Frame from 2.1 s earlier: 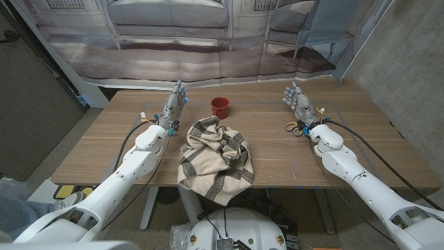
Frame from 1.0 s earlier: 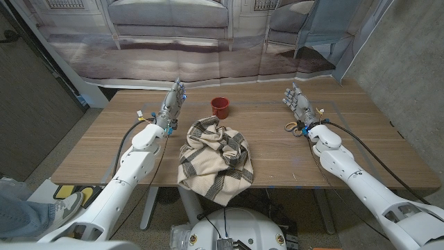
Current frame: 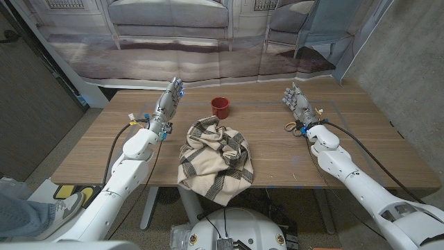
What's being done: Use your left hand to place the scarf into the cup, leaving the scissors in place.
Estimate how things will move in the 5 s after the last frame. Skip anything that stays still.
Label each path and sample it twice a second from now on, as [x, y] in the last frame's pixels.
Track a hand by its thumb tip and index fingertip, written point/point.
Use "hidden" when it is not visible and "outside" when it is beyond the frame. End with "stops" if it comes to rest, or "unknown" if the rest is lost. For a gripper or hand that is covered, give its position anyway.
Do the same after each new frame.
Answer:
left hand: [175, 77]/[180, 81] [172, 78]/[177, 80] [170, 78]/[175, 79] [168, 78]/[173, 77] [167, 78]/[173, 76] [168, 79]/[173, 76] [170, 81]/[175, 77] [171, 82]/[176, 78] [172, 84]/[178, 79] [174, 86]/[179, 80] [177, 88]/[182, 80]
right hand: [293, 82]/[287, 89] [294, 83]/[288, 89] [295, 82]/[288, 89] [295, 80]/[288, 87] [295, 79]/[287, 86] [295, 78]/[287, 84] [294, 78]/[287, 84] [295, 77]/[287, 83] stops

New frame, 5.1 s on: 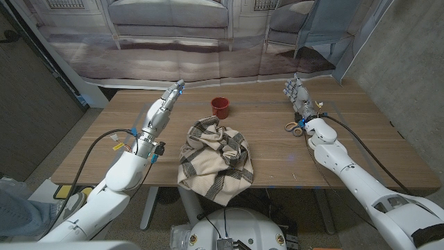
left hand: [178, 89]/[183, 81] [183, 92]/[187, 82] [189, 97]/[191, 85] [194, 102]/[195, 89] [200, 106]/[199, 92] [205, 110]/[202, 94] [208, 114]/[204, 97] [212, 117]/[205, 99] [216, 120]/[207, 101] [219, 125]/[210, 101] [222, 128]/[210, 101]

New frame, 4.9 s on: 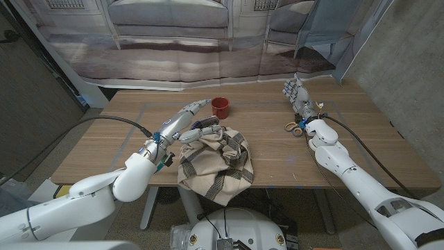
left hand: [221, 128]/[210, 101] [223, 130]/[212, 101] [224, 132]/[213, 104] [225, 134]/[215, 106] [227, 137]/[218, 110] [229, 140]/[221, 113] [230, 143]/[222, 116] [230, 146]/[223, 119] [230, 148]/[224, 121] [233, 153]/[227, 125] [233, 156]/[228, 128]

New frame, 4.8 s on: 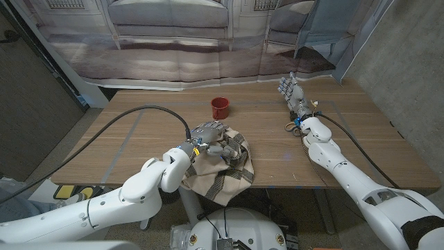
left hand: [233, 155]/[228, 127] [234, 158]/[228, 130] [234, 160]/[227, 132] [235, 161]/[227, 134] [234, 161]/[226, 135] [231, 160]/[225, 137] [226, 157]/[223, 141] [223, 153]/[221, 142] [223, 151]/[221, 142] [221, 147]/[219, 140] [219, 144]/[218, 137]

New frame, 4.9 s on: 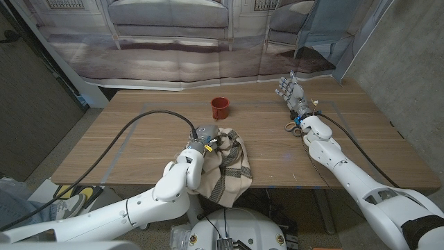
beige plaid scarf: [217, 165] [218, 162] [218, 160] [218, 157] [217, 153] [216, 147] [215, 141] [213, 135] [212, 128] [211, 120] [209, 112]
left hand: [219, 144]/[219, 138] [216, 140]/[217, 134] [214, 136]/[216, 129] [212, 131]/[215, 124] [210, 125]/[213, 118] [209, 118]/[212, 110] [207, 110]/[211, 103] [205, 105]/[209, 97] [203, 98]/[207, 90] [198, 88]/[203, 79] [194, 78]/[199, 69]

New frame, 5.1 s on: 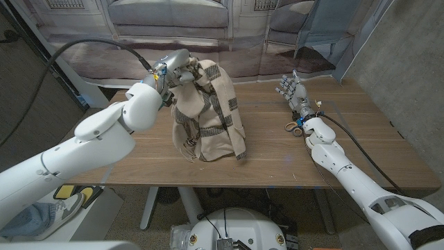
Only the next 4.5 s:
beige plaid scarf: [209, 110] [207, 103] [205, 98] [204, 94] [206, 92] [208, 92] [210, 93] [212, 96] [215, 100] [216, 105]
left hand: [194, 76]/[198, 67] [190, 69]/[194, 59] [189, 64]/[192, 54] [189, 60]/[192, 50] [192, 57]/[195, 48] [197, 55]/[200, 47] [203, 57]/[205, 49] [208, 59]/[211, 52] [214, 64]/[217, 58] [218, 70]/[220, 64]

